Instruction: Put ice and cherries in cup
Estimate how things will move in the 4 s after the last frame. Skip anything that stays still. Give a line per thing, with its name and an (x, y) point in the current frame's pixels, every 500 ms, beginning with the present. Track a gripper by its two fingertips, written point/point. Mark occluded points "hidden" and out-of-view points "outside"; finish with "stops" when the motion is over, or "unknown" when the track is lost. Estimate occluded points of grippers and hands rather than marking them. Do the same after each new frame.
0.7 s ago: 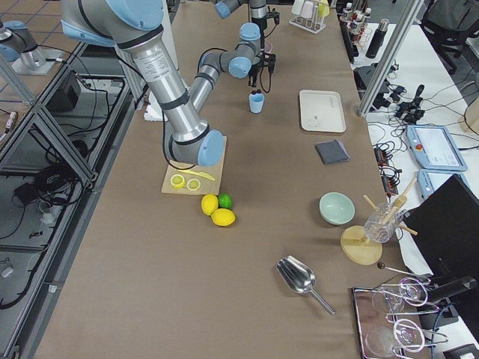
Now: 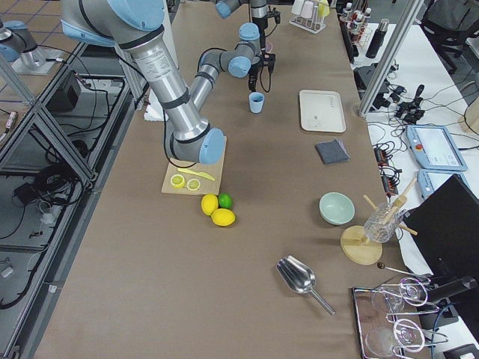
robot's left gripper: (262, 50)/(263, 57) (270, 35)/(270, 41) (271, 0)/(269, 7) outside stops
robot's right gripper: (256, 82)/(254, 93) (270, 96)/(268, 111) (276, 148)/(281, 168) (240, 214)/(248, 239) (228, 230)/(236, 258) (224, 238)/(232, 266) (224, 239)/(232, 266) (229, 236)/(238, 264) (230, 236)/(239, 263)

